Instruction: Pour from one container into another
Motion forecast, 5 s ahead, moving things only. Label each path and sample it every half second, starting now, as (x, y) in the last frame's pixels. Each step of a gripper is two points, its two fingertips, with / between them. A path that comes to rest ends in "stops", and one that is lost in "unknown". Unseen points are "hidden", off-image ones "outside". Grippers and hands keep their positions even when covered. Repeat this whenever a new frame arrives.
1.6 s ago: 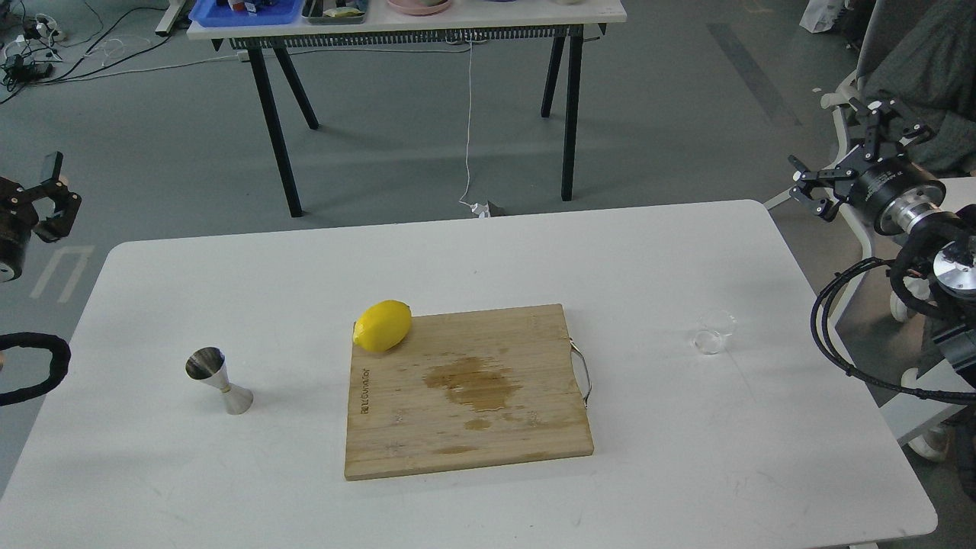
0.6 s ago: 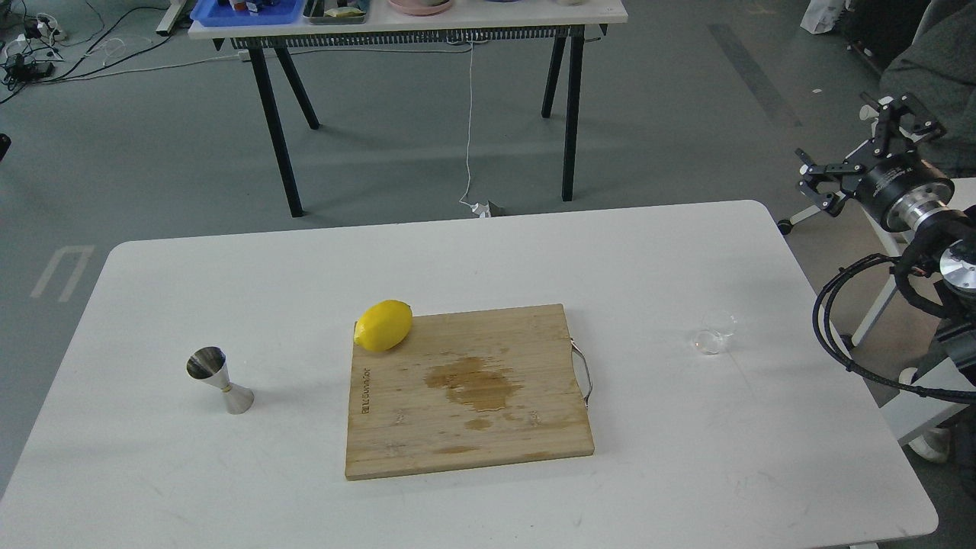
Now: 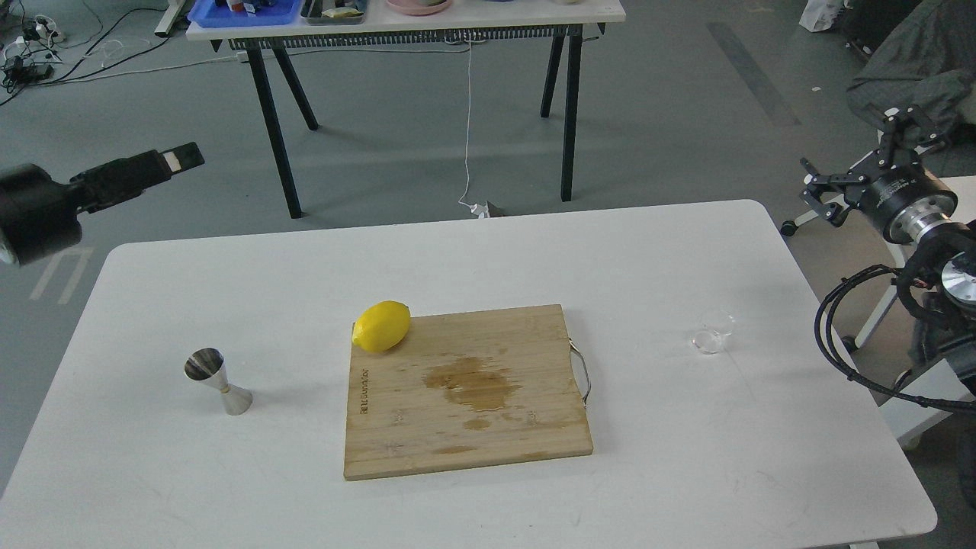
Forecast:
steel jigger: (220, 381) (220, 381) (220, 381) (220, 381) (220, 381) (220, 381) (220, 381) (224, 382) (232, 351) (251, 255) (451, 268)
robot's left gripper: (201, 178)/(162, 188) (100, 193)/(35, 175) (145, 318)/(88, 311) (204, 400)/(150, 396) (233, 418)/(182, 416) (243, 399)/(193, 399) (264, 387)/(217, 387) (270, 383)/(237, 382) (253, 379)/(251, 379) (269, 259)/(267, 259) (477, 267)/(475, 265)
robot's right gripper: (861, 112)/(800, 162) (866, 120)/(805, 168) (868, 126)/(807, 174) (869, 125)/(808, 173) (873, 124)/(812, 171) (887, 119)/(823, 166) (889, 117)/(824, 164) (896, 115)/(830, 163) (898, 115)/(832, 163) (904, 106)/(837, 155) (905, 76)/(841, 131)

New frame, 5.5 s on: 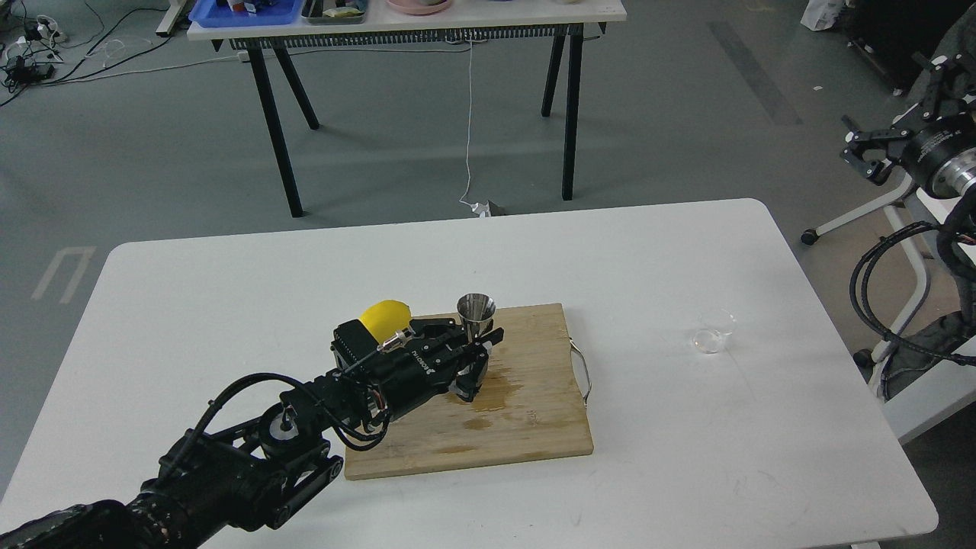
steel jigger: (476, 331) (456, 340) (457, 353) (461, 364) stops
robot's left gripper: (500, 339)/(498, 338) (479, 354)/(470, 346) (489, 363)/(468, 344) (500, 378)/(460, 342) (498, 388)/(458, 353) (461, 397)/(421, 365) (396, 388)/(355, 361) (257, 310)/(219, 314) (14, 144)/(44, 204) outside outside/(52, 181)
robot's right gripper: (906, 63)/(842, 120) (903, 67)/(839, 123) (904, 67)/(839, 123) (903, 68)/(839, 124) (902, 69)/(838, 124) (903, 68)/(838, 123) (904, 71)/(839, 126) (887, 78)/(824, 132) (846, 113)/(786, 160) (861, 79)/(787, 102) (875, 197)/(807, 214)

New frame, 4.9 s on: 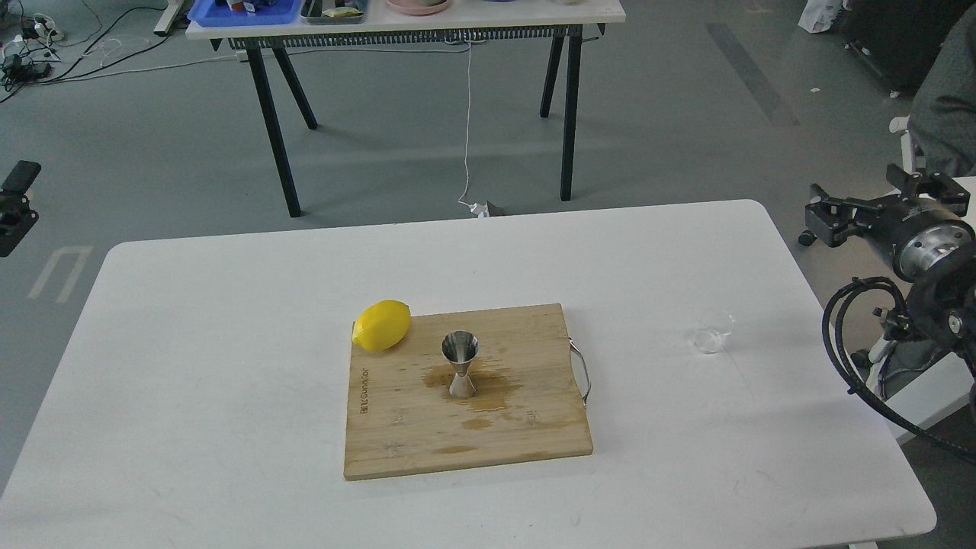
robot's left gripper: outside/(48, 180) (7, 133)/(63, 192) (9, 137)/(65, 195) (21, 141)/(76, 199) (23, 144)/(77, 201) (22, 147)/(76, 204) (24, 149)/(78, 206) stops
robot's right gripper: (878, 173)/(808, 191) (823, 303)/(764, 317) (787, 344)/(733, 361) (759, 348)/(708, 367) (744, 339)/(693, 358) (731, 330)/(682, 350) (731, 325)/(683, 345) (720, 322)/(684, 337) (703, 326)/(684, 336) stops

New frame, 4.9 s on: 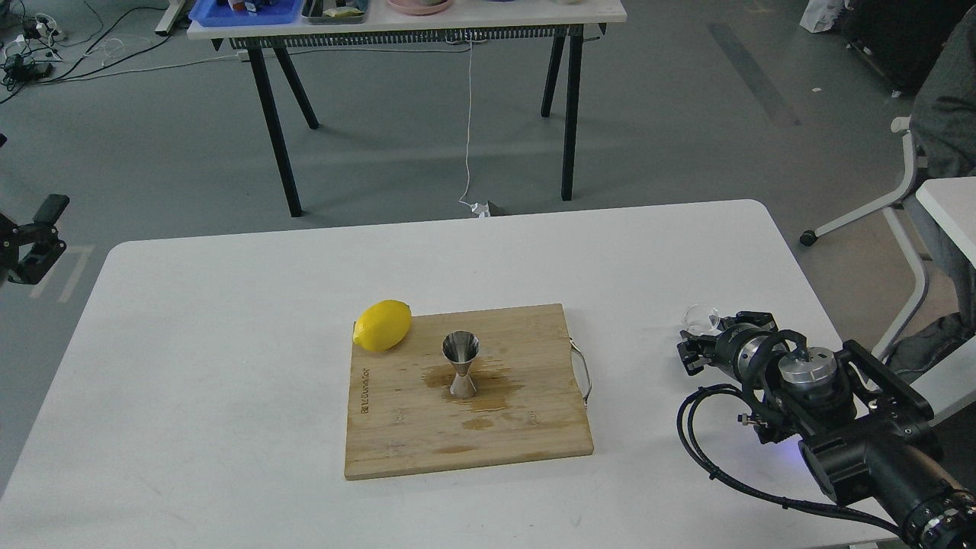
small clear glass cup: (702, 326) (693, 316) (652, 296) (610, 282) (555, 263) (514, 248) (495, 272) (482, 289) (471, 299) (459, 300) (455, 300)
robot's left gripper: (22, 156)/(76, 212) (22, 156)/(75, 212) (25, 158)/(77, 214) (44, 167)/(93, 222) (53, 171)/(100, 225) (89, 180)/(132, 234) (99, 184)/(142, 237) stops
robot's right gripper: (701, 325)/(683, 334) (697, 318)/(679, 327) (648, 287)/(633, 301) (607, 278)/(594, 294) (553, 258)/(545, 278) (505, 232)/(503, 254) (487, 261)/(490, 283) (471, 278)/(476, 298) (465, 286)/(473, 304) (449, 288)/(457, 306) (444, 285)/(455, 302)

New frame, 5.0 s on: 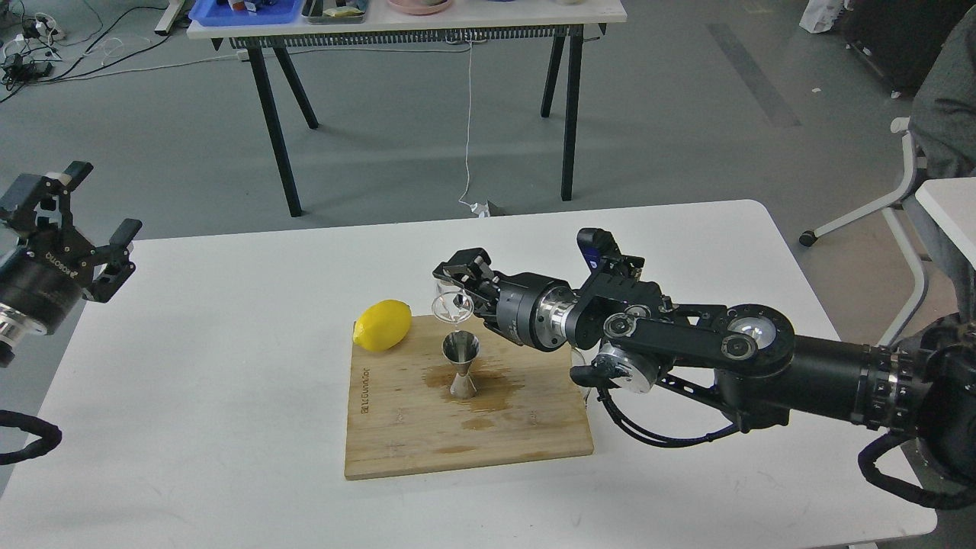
small clear glass cup: (454, 300) (454, 300) (453, 302) (448, 303) (444, 303) (445, 305) (446, 302) (474, 289) (594, 263) (733, 305) (750, 333)
robot's right gripper: (444, 286)/(455, 302) (445, 284)/(457, 299) (442, 286)/(455, 300) (436, 292)/(450, 303) (430, 297)/(445, 305) (433, 301)/(448, 308) (432, 298)/(448, 305) (447, 270)/(449, 290) (580, 246)/(561, 257) (743, 292)/(723, 291) (747, 335)/(728, 332)

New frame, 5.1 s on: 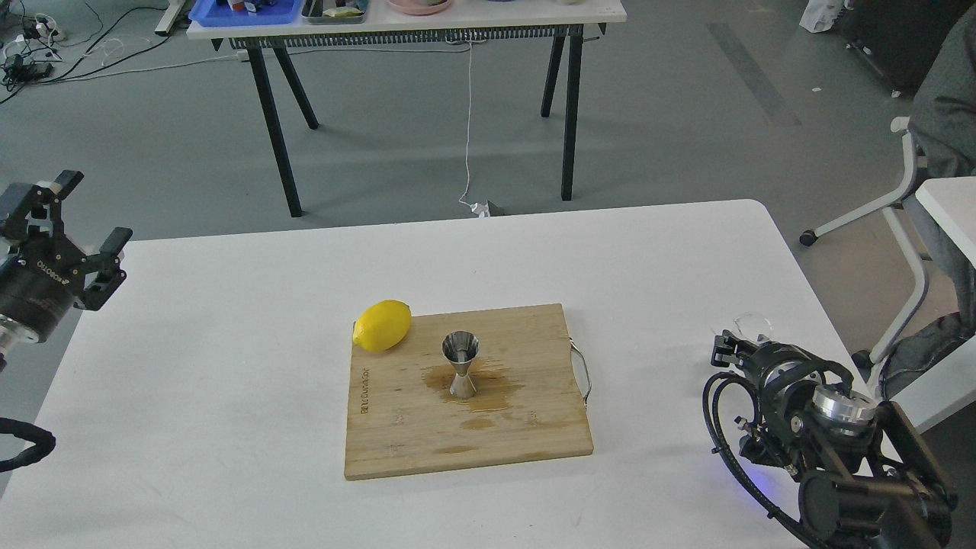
small clear glass cup: (749, 337) (738, 327) (735, 327) (725, 325) (719, 327) (717, 329) stops
robot's left gripper: (95, 192)/(138, 245) (96, 193)/(139, 245) (97, 194)/(140, 246) (96, 194)/(138, 246) (96, 194)/(138, 246) (95, 193)/(137, 246) (95, 193)/(137, 246) (96, 194)/(139, 246) (96, 194)/(138, 246) (90, 183)/(132, 237) (50, 111)/(105, 170)
robot's right gripper: (746, 334)/(726, 332) (735, 323)/(714, 321) (732, 326)/(708, 324) (726, 325)/(700, 324) (723, 326)/(692, 326) (725, 327)/(688, 326) (734, 326)/(680, 325) (728, 319)/(673, 319) (736, 285)/(678, 288) (784, 58)/(716, 111) (835, 121)/(772, 169)

